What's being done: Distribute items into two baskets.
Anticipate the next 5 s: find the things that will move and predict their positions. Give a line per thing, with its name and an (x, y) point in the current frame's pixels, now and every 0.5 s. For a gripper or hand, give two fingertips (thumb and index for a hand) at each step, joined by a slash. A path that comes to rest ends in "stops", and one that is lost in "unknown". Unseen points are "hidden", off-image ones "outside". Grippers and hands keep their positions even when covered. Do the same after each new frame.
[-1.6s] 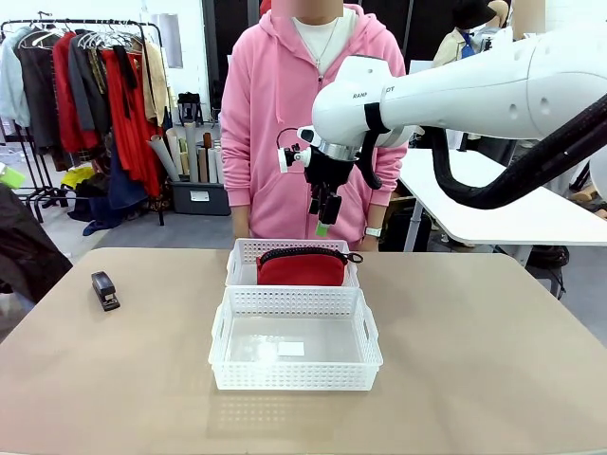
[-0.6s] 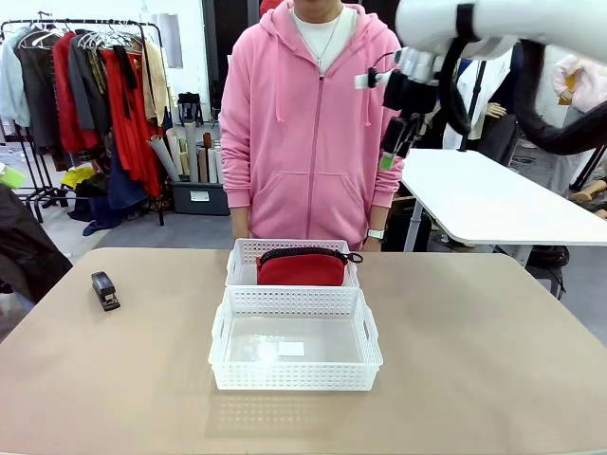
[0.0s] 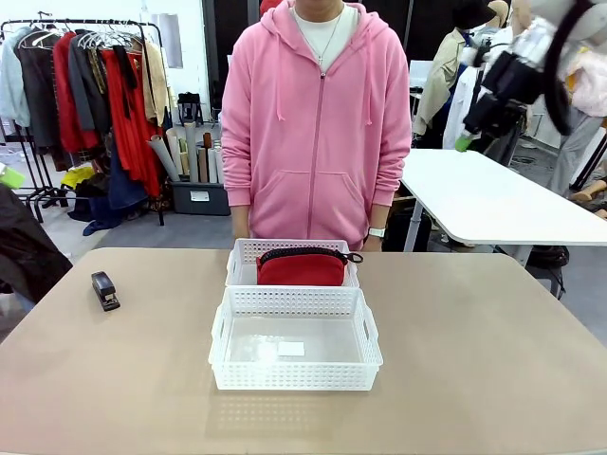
left gripper: (22, 183)/(16, 185) (22, 183)/(16, 185) (22, 183)/(16, 185) (22, 183)/(16, 185) (22, 183)/(16, 185) (22, 183)/(16, 185) (22, 183)/(16, 185) (22, 183)/(16, 185) (27, 185)/(14, 190) (49, 197)/(10, 212) (78, 206)/(34, 223)
right gripper: (458, 149)/(477, 152) (486, 163)/(503, 170) (514, 177)/(530, 188) (542, 191)/(556, 206) (539, 193)/(551, 208) stops
hand on the left: (249, 265)/(244, 279) (232, 217)/(223, 223) (214, 169)/(202, 168) (196, 120)/(181, 113) (169, 195)/(138, 192) (171, 236)/(128, 241) (168, 243)/(125, 252) stops
hand on the right: (361, 268)/(365, 282) (361, 269)/(365, 283) (361, 269)/(365, 283) (360, 269)/(364, 283) (366, 268)/(370, 282) (362, 266)/(366, 280) (349, 265)/(353, 279) (348, 265)/(351, 280) (347, 265)/(351, 280) (348, 266)/(352, 280) (354, 268)/(358, 282)

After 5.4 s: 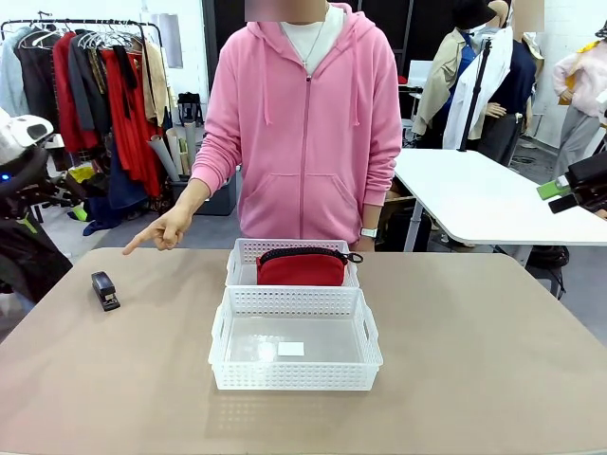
black stapler: (105, 291) (105, 291) (105, 291) (105, 291) (105, 291) (105, 291) (105, 291) (103, 292) (101, 293) (101, 293) (89, 292)
left gripper: (84, 219)/(36, 232) (92, 226)/(42, 239) (101, 236)/(53, 250) (106, 250)/(59, 265) (111, 264)/(65, 281) (115, 275)/(70, 292) (116, 284)/(77, 299) (113, 290)/(87, 300) (109, 292)/(92, 300) (109, 292)/(93, 300) (100, 293)/(82, 296)
hand on the left: (168, 246)/(123, 253) (168, 246)/(124, 254) (169, 246)/(125, 254) (170, 246)/(126, 254) (171, 246)/(127, 253) (175, 246)/(136, 254) (194, 249)/(165, 259) (235, 256)/(223, 268) (243, 261)/(237, 274) (246, 264)/(239, 277) (249, 264)/(243, 277)

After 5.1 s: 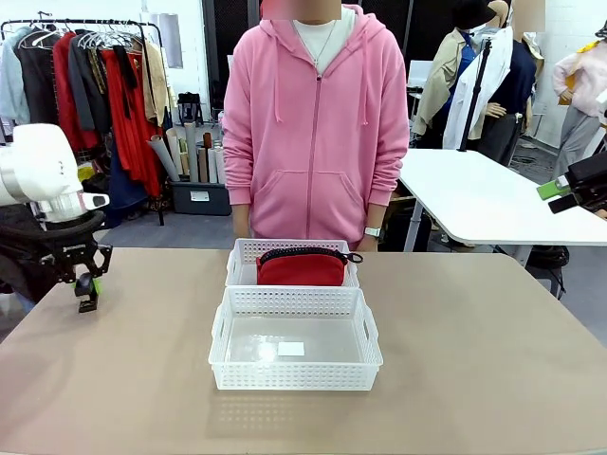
black stapler: (87, 292) (91, 259) (95, 227) (97, 224) (98, 223) (98, 223) (98, 224) (102, 225) (108, 227) (114, 228) (146, 243)
left gripper: (99, 293)/(80, 295) (104, 261)/(88, 260) (109, 229)/(97, 225) (112, 227)/(99, 222) (113, 227)/(100, 222) (113, 227)/(100, 222) (113, 227)/(100, 223) (117, 228)/(104, 224) (121, 229)/(109, 225) (126, 230)/(115, 226) (157, 247)/(147, 242)
hand on the left: (249, 264)/(244, 277) (252, 263)/(247, 276) (255, 262)/(249, 275) (257, 262)/(251, 275) (259, 262)/(253, 275) (280, 246)/(270, 265) (300, 231)/(288, 256) (302, 230)/(289, 257) (299, 234)/(287, 260) (296, 237)/(285, 264) (300, 239)/(290, 266)

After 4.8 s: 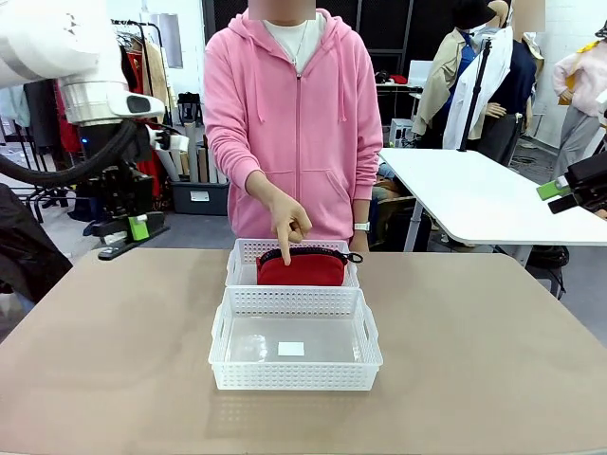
black stapler: (129, 235) (172, 254) (198, 271) (237, 281) (256, 290) (275, 300) (289, 311) (294, 323) (293, 340) (292, 347) (291, 348)
left gripper: (141, 238)/(130, 234) (181, 260)/(173, 254) (206, 278)/(199, 270) (243, 288)/(238, 281) (260, 300)/(257, 292) (278, 311)/(276, 302) (290, 323)/(289, 314) (295, 336)/(295, 326) (294, 353)/(294, 343) (293, 361)/(293, 351) (292, 362)/(293, 352)
hand on the left: (297, 238)/(287, 264) (303, 242)/(293, 269) (306, 246)/(295, 273) (309, 247)/(298, 274) (308, 246)/(297, 273) (308, 245)/(297, 271) (307, 245)/(297, 270) outside outside outside outside
hand on the right: (349, 264)/(353, 278) (355, 265)/(358, 280) (364, 267)/(368, 282) stops

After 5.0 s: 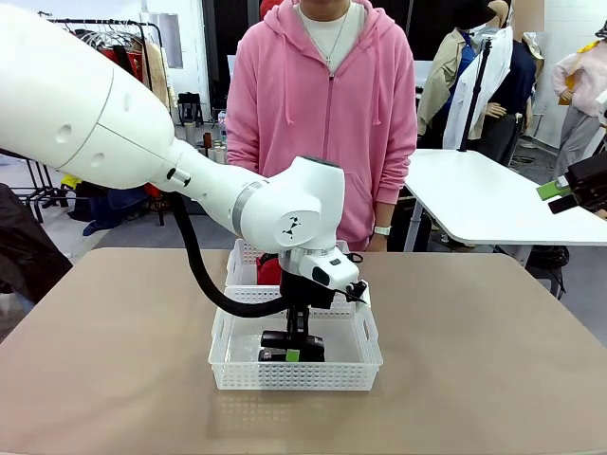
left gripper: (292, 362)/(293, 352) (294, 367)/(297, 337) (294, 363)/(296, 334) (293, 345)/(292, 318) (294, 326)/(290, 300) (295, 327)/(291, 301) (295, 327)/(291, 301) (294, 322)/(290, 297) (292, 299)/(286, 277) (266, 264)/(254, 246) (205, 212)/(182, 201)

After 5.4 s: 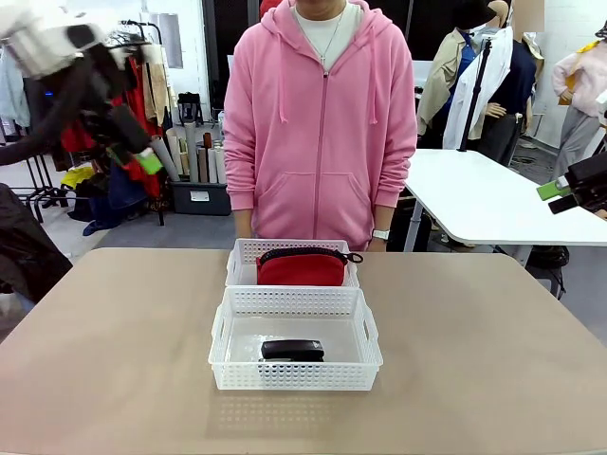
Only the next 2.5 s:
left gripper: (156, 171)/(123, 164) (114, 162)/(84, 160) (71, 154)/(44, 156) (28, 142)/(5, 144) (13, 136)/(0, 139) (13, 136)/(0, 139)

